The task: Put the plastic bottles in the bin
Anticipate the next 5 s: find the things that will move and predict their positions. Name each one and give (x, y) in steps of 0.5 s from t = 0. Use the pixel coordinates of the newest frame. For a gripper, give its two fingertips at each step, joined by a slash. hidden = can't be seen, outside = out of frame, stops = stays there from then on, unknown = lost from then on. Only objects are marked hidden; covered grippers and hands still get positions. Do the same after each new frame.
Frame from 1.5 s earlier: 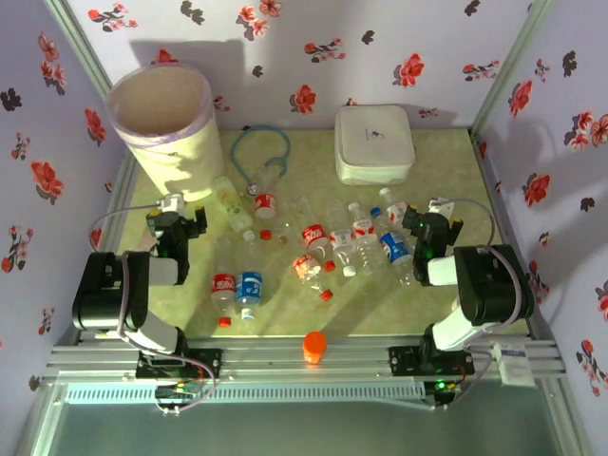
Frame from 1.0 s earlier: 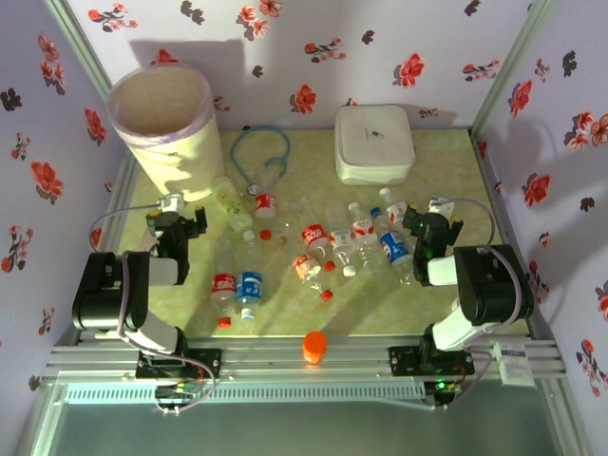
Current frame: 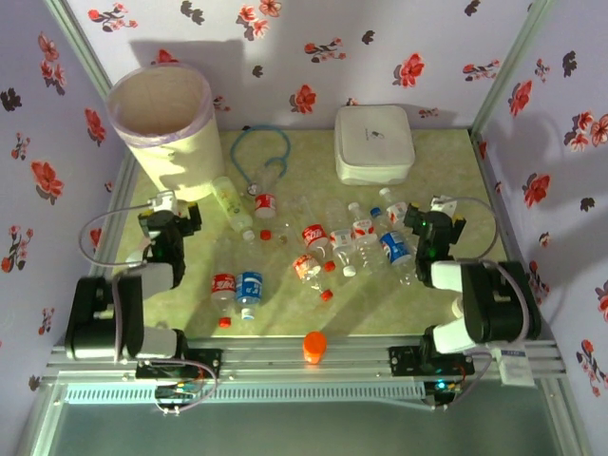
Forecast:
clear water bottle with red and white label: (402, 219) (402, 219) (403, 219) (409, 218) (415, 211) (369, 201) (299, 191) (281, 189) (265, 167) (177, 107) (124, 71)
robot's left gripper: (154, 211)/(188, 205) (163, 204)/(195, 190) (195, 217)/(221, 201) (195, 216)/(220, 199) (204, 213)/(226, 196) (227, 209)/(247, 193) (270, 201)/(290, 192) (283, 198)/(296, 192) (278, 176)/(290, 173) (158, 91)/(173, 84) (134, 79)/(149, 72)
robot's right gripper: (420, 205)/(452, 215) (419, 207)/(453, 216) (403, 236)/(433, 242) (412, 235)/(438, 241) (407, 240)/(428, 246) (391, 224)/(405, 227) (302, 223)/(313, 220) (288, 225)/(299, 222) (283, 216)/(308, 207) (327, 215)/(358, 211) (334, 226)/(366, 225)

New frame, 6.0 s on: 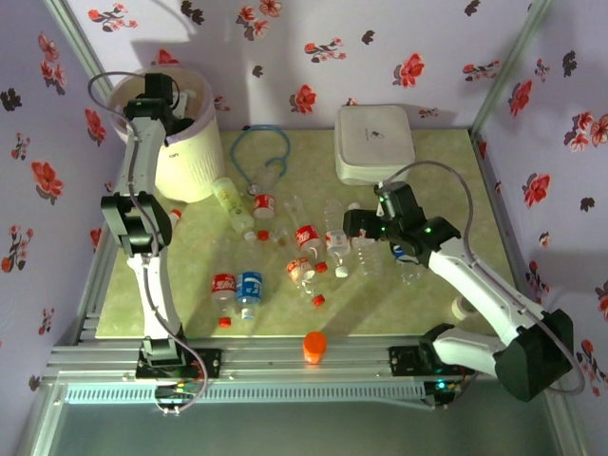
Pepsi bottle with blue cap: (401, 244) (401, 244) (400, 245) (374, 227) (330, 196) (302, 179) (286, 172) (284, 170) (243, 148) (202, 125) (161, 103)
robot's left gripper: (173, 137)/(197, 137) (167, 133)/(200, 134) (143, 88)/(183, 90) (171, 106)/(214, 114) (228, 187)/(261, 189) (275, 185)/(299, 182) (285, 184)/(301, 180) (285, 180)/(298, 176) (266, 139)/(279, 136) (140, 88)/(155, 82) (155, 115)/(168, 113)
robot's right gripper: (351, 220)/(384, 222) (397, 230)/(431, 240) (393, 262)/(423, 269) (400, 258)/(420, 263) (342, 216)/(357, 220) (291, 217)/(303, 218) (282, 209)/(292, 212) (282, 210)/(297, 212) (329, 197)/(351, 198) (345, 210)/(372, 214) (364, 213)/(395, 219)

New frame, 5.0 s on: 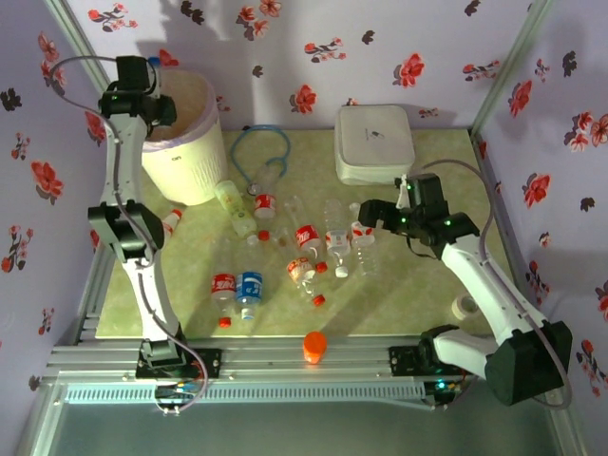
Pepsi bottle with blue cap: (161, 103) (174, 124) hidden hidden hidden (181, 138) (181, 138) (181, 138) (181, 138) (181, 138) hidden
clear water bottle with red and white label: (365, 238) (365, 238) (365, 238) (365, 238) (374, 211) (308, 187) (295, 182) (296, 181) (227, 114) (173, 67) (179, 96)
robot's left gripper: (155, 114)/(168, 112) (168, 147)/(187, 146) (163, 147)/(195, 146) (140, 108)/(178, 108) (191, 137)/(229, 139) (272, 178)/(296, 174) (292, 188)/(309, 184) (293, 187)/(305, 185) (239, 127)/(254, 124) (164, 76)/(181, 74) (166, 122)/(181, 123)
robot's right gripper: (364, 213)/(394, 219) (369, 216)/(400, 223) (364, 241)/(392, 250) (360, 263)/(388, 270) (368, 244)/(385, 247) (307, 222)/(319, 221) (294, 220)/(305, 218) (288, 220)/(312, 215) (340, 212)/(369, 210) (353, 225)/(385, 225) (363, 231)/(397, 230)

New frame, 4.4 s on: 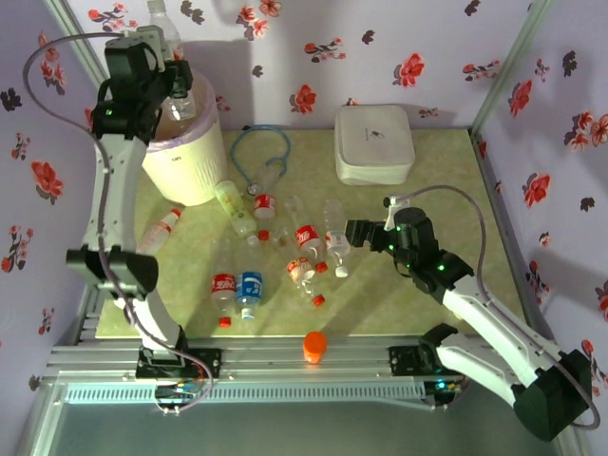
clear water bottle with red and white label: (172, 61) (178, 90) (183, 119) (184, 122) (191, 122) (190, 122) (190, 122) (190, 122) hidden hidden hidden
clear bottle with white cap and barcode label: (337, 237) (337, 237) (337, 237) (337, 237) (337, 237) (341, 220) (337, 205) (313, 184) (273, 147) (233, 110) (201, 101)
robot's left gripper: (165, 70)/(182, 68) (165, 115)/(180, 116) (180, 144)/(193, 144) (170, 141)/(202, 142) (139, 116)/(178, 117) (173, 123)/(213, 122) (293, 179)/(317, 175) (322, 191)/(340, 185) (327, 195)/(338, 191) (279, 137)/(292, 134) (148, 80)/(165, 76)
robot's right gripper: (352, 222)/(383, 222) (363, 229)/(396, 228) (361, 236)/(395, 236) (340, 253)/(370, 251) (328, 252)/(353, 249) (340, 241)/(357, 240) (332, 225)/(345, 222) (324, 216)/(334, 214) (317, 219)/(341, 215) (350, 213)/(379, 212) (351, 225)/(380, 226)

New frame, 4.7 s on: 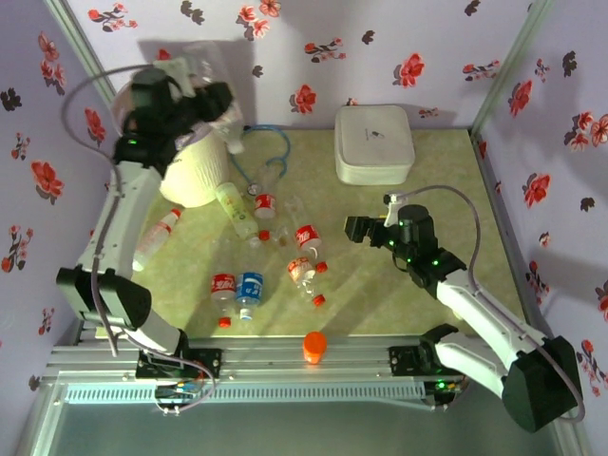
clear bottle with white cap and barcode label: (218, 95) (190, 105) (174, 115) (176, 122) stops
Coca-Cola bottle with red cap: (305, 234) (305, 234) (305, 234) (305, 234) (305, 234) (309, 229) (327, 213) (332, 205) (327, 201) (323, 197) (290, 150)
robot's left gripper: (216, 93)/(230, 89) (145, 85)/(161, 82) (171, 135)/(185, 134) (171, 134)/(197, 134) (164, 125)/(196, 125) (149, 115)/(190, 114) (254, 191)/(283, 187) (307, 197)/(329, 190) (324, 205)/(338, 197) (325, 203)/(337, 197) (311, 162)/(325, 161)
robot's right gripper: (350, 218)/(379, 218) (351, 227)/(381, 227) (351, 230)/(381, 230) (345, 230)/(375, 230) (313, 242)/(337, 240) (303, 245)/(326, 245) (323, 231)/(339, 232) (328, 223)/(342, 222) (316, 221)/(329, 219) (318, 225)/(342, 221) (358, 218)/(390, 218)

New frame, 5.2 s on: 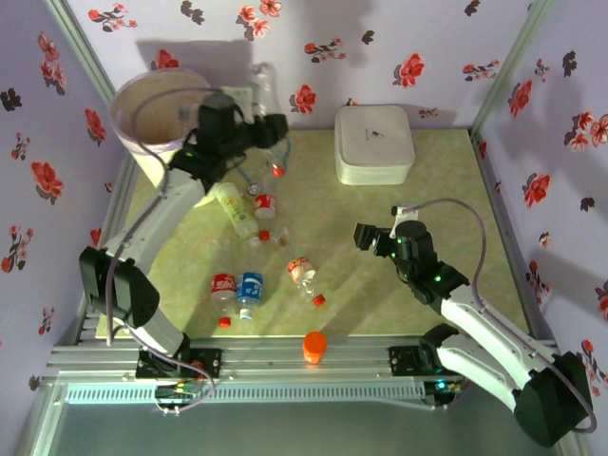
Coca-Cola bottle with red cap: (270, 119) (142, 54) (151, 81) (161, 109) (171, 136) (175, 138) stops
clear bottle with orange label: (298, 267) (298, 267) (298, 267) (298, 267) (298, 267) (305, 263) (312, 260) (316, 253) (320, 233) (324, 212) (327, 199)
robot's left gripper: (269, 121)/(285, 120) (140, 58)/(160, 53) (144, 90)/(162, 88) (154, 129)/(170, 127) (161, 144)/(189, 142) (163, 138)/(195, 136) (142, 103)/(179, 102) (187, 111)/(228, 120) (265, 188)/(292, 187) (319, 205)/(337, 200) (326, 200)/(334, 198)
robot's right gripper: (362, 224)/(395, 226) (357, 229)/(388, 230) (355, 230)/(387, 231) (355, 232)/(386, 232) (353, 234)/(385, 234) (342, 231)/(373, 228) (308, 265)/(338, 253) (313, 279)/(336, 270) (339, 252)/(356, 249) (327, 231)/(341, 228) (319, 227)/(335, 223)

